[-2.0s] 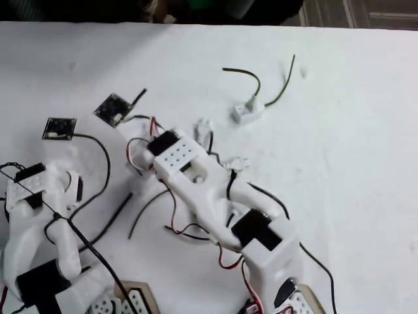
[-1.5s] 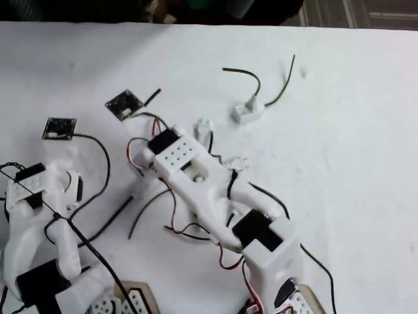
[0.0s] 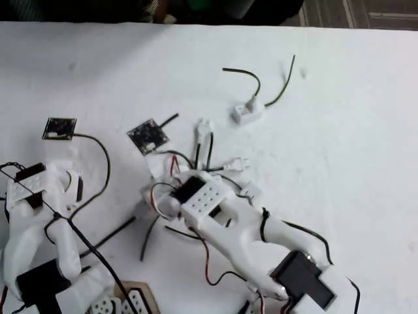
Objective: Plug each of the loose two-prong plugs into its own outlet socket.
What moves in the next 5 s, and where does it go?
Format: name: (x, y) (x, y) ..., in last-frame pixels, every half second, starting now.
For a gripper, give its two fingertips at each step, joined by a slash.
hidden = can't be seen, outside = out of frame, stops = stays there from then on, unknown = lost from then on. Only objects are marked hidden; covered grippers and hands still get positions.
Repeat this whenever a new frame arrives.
white plug with black cord: (152, 191) (150, 192) (149, 193) (150, 193) (152, 195) (157, 198) (163, 205) (163, 205) (164, 207) hidden hidden
white outlet socket with black cord: (150, 205) (149, 206) (148, 206) (149, 207) (151, 208) (153, 211) (157, 216) (157, 216) (158, 217) stops
right gripper: (147, 196)/(157, 187) (146, 196)/(156, 188) (145, 197)/(155, 188) (145, 197)/(155, 189) (147, 199)/(157, 190) (152, 202)/(161, 194) (157, 208)/(167, 200) (157, 208)/(167, 200) (160, 212)/(170, 203) (163, 215)/(172, 205) (165, 217)/(174, 208)

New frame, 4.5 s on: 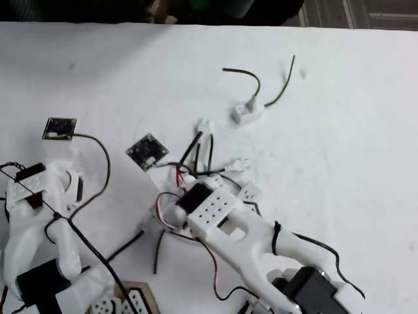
white outlet socket with black cord: (159, 218) (160, 219) (153, 224) (147, 221) (138, 214) (124, 207) (108, 200) (108, 200) (108, 200) (110, 200) (120, 207)
left gripper: (76, 193)/(67, 193) (76, 193)/(67, 193) (76, 193)/(67, 193) (76, 193)/(67, 193) (76, 193)/(67, 193) (76, 193)/(67, 193) (76, 193)/(67, 193) (80, 192)/(71, 192) (97, 189)/(88, 184) (97, 187)/(89, 182) (117, 200)/(109, 196)
right gripper: (163, 215)/(172, 205) (165, 217)/(174, 208) (168, 235)/(181, 224) (161, 229)/(173, 218) (157, 220)/(167, 209) (147, 209)/(162, 195) (142, 204)/(168, 182) (160, 197)/(187, 180) (215, 198)/(242, 187) (242, 198)/(263, 192) (247, 200)/(265, 194)

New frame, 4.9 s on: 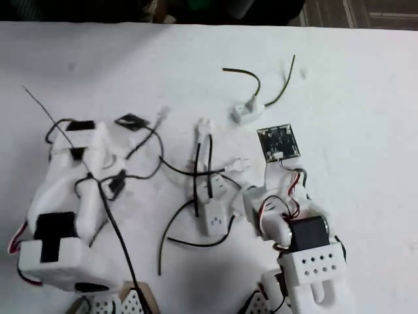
white plug with black cord: (118, 167) hidden hidden hidden hidden hidden hidden hidden (187, 190) (175, 192) (161, 206)
white outlet socket with black cord: (116, 203) (136, 221) (136, 221) (136, 221) (136, 221) (136, 221) (136, 221) (136, 221) (136, 221) (136, 221) hidden
left gripper: (114, 198)/(106, 194) (131, 207)/(124, 201) (109, 211)/(101, 207) (86, 214)/(78, 213) (73, 216)/(64, 216) (74, 217)/(65, 217) (77, 214)/(67, 214) (88, 200)/(78, 199) (118, 191)/(108, 189) (108, 168)/(99, 167) (137, 170)/(125, 172)
right gripper: (247, 200)/(265, 194) (247, 200)/(265, 194) (199, 195)/(223, 184) (151, 190)/(181, 174) (125, 186)/(154, 168) (130, 181)/(150, 167) (140, 179)/(153, 169) (171, 189)/(182, 179) (180, 200)/(191, 190) (165, 196)/(179, 188) (150, 209)/(165, 200)

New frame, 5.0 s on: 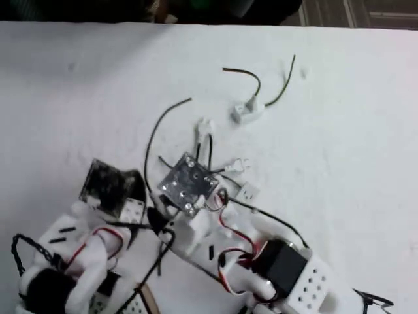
white plug with black cord: (161, 206) (165, 204) (170, 207) hidden hidden hidden hidden hidden hidden hidden hidden
white outlet socket with black cord: hidden hidden hidden hidden hidden hidden (136, 221) (136, 221) (136, 221) (137, 226) (145, 214)
left gripper: (137, 170)/(125, 172) (160, 184)/(155, 184) (164, 195)/(159, 192) (167, 202)/(162, 196) (156, 206)/(150, 200) (99, 196)/(92, 193) (42, 185)/(34, 187) (48, 194)/(40, 195) (50, 196)/(42, 197) stops
right gripper: (150, 209)/(165, 200) (154, 203)/(170, 196) (157, 202)/(173, 197) (159, 206)/(175, 199) (159, 210)/(174, 202) (150, 202)/(164, 195) (140, 194)/(153, 187) (139, 199)/(151, 191) (137, 203)/(149, 195) (135, 212)/(145, 204) (141, 203)/(152, 195)

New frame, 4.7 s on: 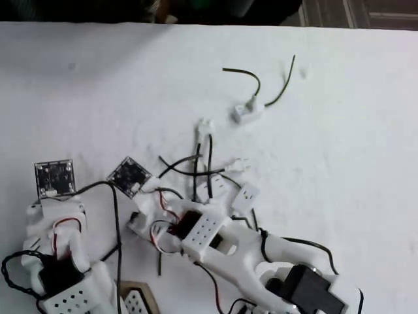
white outlet socket with black cord: (138, 229) (150, 205) (162, 181) (171, 116) (191, 105) (191, 106) (191, 106) (191, 106) (191, 106) (191, 106) hidden
white plug with black cord: (204, 130) (204, 130) (204, 130) hidden (204, 130) (204, 130) (204, 131) (201, 135) (196, 141) (189, 141) (184, 147)
left gripper: (52, 197)/(43, 198) (52, 197)/(43, 198) (52, 197)/(43, 198) (57, 197)/(49, 198) (60, 197)/(52, 198) (65, 197)/(56, 198) stops
right gripper: (133, 217)/(144, 208) (147, 195)/(157, 186) (160, 173)/(171, 165) (174, 110)/(187, 104) (195, 105)/(208, 99) (200, 122)/(214, 102) (204, 136)/(205, 113) (200, 141)/(199, 123) (196, 147)/(196, 132) (187, 148)/(190, 133) (182, 154)/(184, 140)

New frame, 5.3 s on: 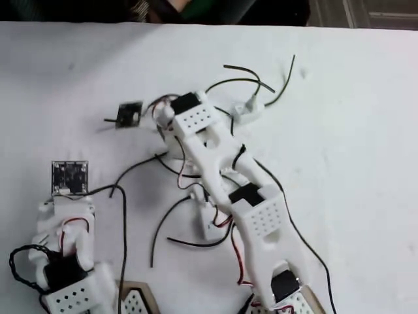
white plug with black cord: (180, 151) (180, 151) (171, 133) (170, 145) (168, 143) (170, 145) (163, 131) (173, 135) (189, 145) (196, 157) (192, 172)
left gripper: (65, 197)/(57, 198) (65, 197)/(57, 198) (65, 197)/(57, 198) (65, 197)/(57, 198) (65, 197)/(57, 198) (65, 197)/(57, 198) (65, 196)/(56, 198) (75, 183)/(67, 184) (88, 165)/(82, 167) (104, 153)/(98, 155) (125, 147)/(119, 149)
right gripper: (180, 158)/(180, 144) (180, 158)/(180, 144) (169, 140)/(174, 126) (167, 150)/(174, 138) (165, 149)/(172, 137) (167, 151)/(175, 138) (160, 138)/(169, 126) (170, 142)/(180, 131) (184, 152)/(196, 142) (190, 164)/(204, 154) (184, 178)/(200, 168)

